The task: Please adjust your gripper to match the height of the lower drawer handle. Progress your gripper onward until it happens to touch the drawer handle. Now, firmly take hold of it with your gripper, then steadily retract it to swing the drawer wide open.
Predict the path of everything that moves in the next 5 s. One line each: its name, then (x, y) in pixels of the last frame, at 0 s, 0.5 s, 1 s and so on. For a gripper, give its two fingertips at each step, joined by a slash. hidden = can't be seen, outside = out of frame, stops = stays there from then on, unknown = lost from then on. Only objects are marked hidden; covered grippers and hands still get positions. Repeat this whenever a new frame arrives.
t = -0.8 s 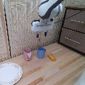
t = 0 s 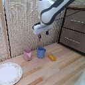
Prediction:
gripper: (47, 34)/(40, 37) (48, 33)/(42, 37) (52, 32)/(47, 37) (59, 31)/(55, 38) (61, 33)/(57, 40) (63, 35)/(61, 41) (65, 36)/(63, 42) (67, 37)/(65, 43) (73, 37)/(71, 43) (76, 37)/(73, 43) (75, 38)/(73, 44)

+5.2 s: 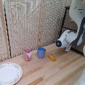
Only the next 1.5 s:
brown fabric drawer with metal handle: (75, 40) (73, 41) (71, 43) (70, 43)
gripper: (75, 39)/(73, 44) (72, 41)/(72, 42) (67, 43)/(67, 44) (67, 44)/(66, 46)

